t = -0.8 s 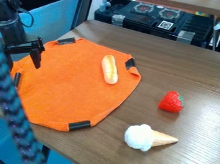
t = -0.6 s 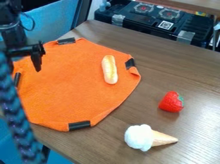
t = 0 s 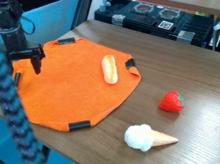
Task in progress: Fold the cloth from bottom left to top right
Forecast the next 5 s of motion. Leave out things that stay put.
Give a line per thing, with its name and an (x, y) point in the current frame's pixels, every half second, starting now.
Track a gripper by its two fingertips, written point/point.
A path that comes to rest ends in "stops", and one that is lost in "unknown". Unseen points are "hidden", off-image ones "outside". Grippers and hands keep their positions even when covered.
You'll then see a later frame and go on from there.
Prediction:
orange cloth with black tape tabs: (70, 84) (70, 84) (70, 84) (70, 84) (72, 84) (74, 84) (82, 84) (90, 83) (98, 80) (106, 77) (108, 78)
black robot gripper: (11, 76)/(37, 74) (7, 80)/(34, 80) (3, 82)/(30, 82) (10, 83)/(21, 83) (19, 77)/(24, 78) (32, 70)/(36, 71) (63, 66)/(67, 67) (94, 61)/(98, 62) (118, 61)/(122, 61) (137, 63)/(141, 64) (140, 71)/(148, 70)

